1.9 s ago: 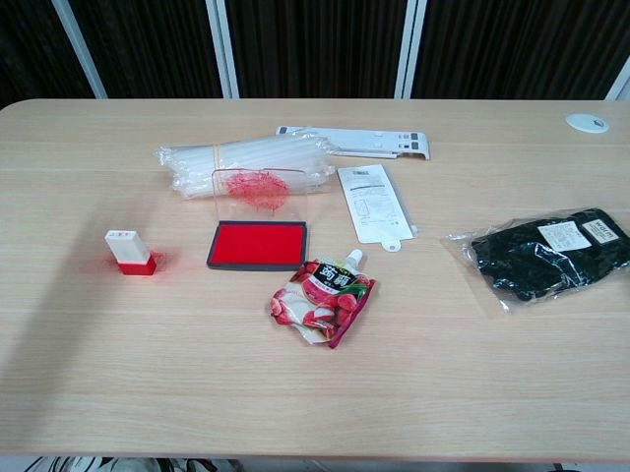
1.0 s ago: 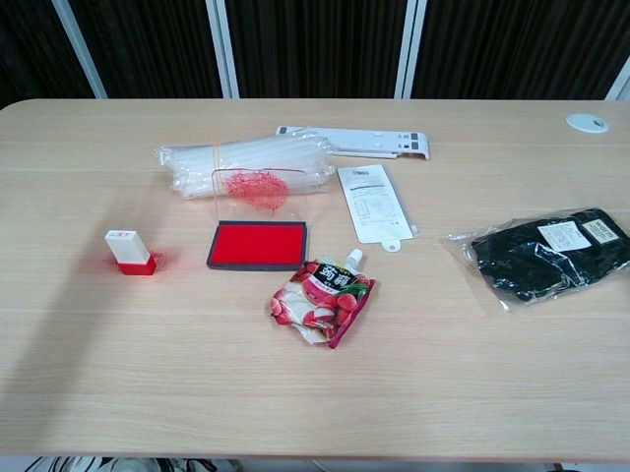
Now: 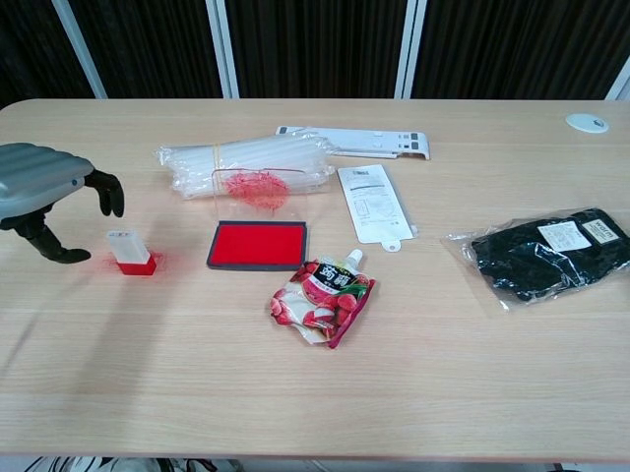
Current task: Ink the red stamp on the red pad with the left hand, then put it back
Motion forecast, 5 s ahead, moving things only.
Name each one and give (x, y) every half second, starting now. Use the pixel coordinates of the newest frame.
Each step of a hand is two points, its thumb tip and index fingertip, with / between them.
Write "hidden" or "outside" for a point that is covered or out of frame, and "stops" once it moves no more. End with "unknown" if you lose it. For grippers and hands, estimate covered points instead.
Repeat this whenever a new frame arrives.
white and red stamp: (132, 253) (132, 253) (132, 253) (131, 253) (136, 246) (170, 222) (220, 212) (240, 219) (244, 228) (244, 229) (249, 227)
five-fingered robot hand: (88, 255)/(106, 212) (110, 255)/(119, 225) (123, 258)/(125, 232) (126, 258)/(126, 235) (133, 249)/(130, 227) (168, 225)/(165, 202) (219, 215)/(215, 192) (240, 222)/(236, 199) (244, 231)/(240, 208) (244, 234)/(240, 211) (249, 231)/(245, 207)

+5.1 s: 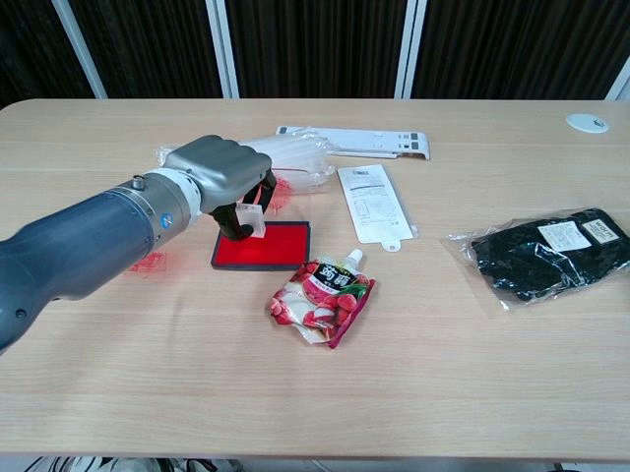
white and red stamp: (250, 226) (247, 228) (246, 229) (219, 205) (170, 209) (138, 228) (135, 239) (142, 246) stops
five-fingered robot hand: (250, 230)/(246, 206) (246, 232)/(243, 209) (246, 234)/(242, 211) (219, 209)/(214, 186) (169, 213)/(164, 190) (138, 232)/(134, 210) (135, 242)/(131, 220) (142, 250)/(138, 227) (137, 248)/(138, 226) (136, 246)/(136, 224) (130, 253)/(133, 222)

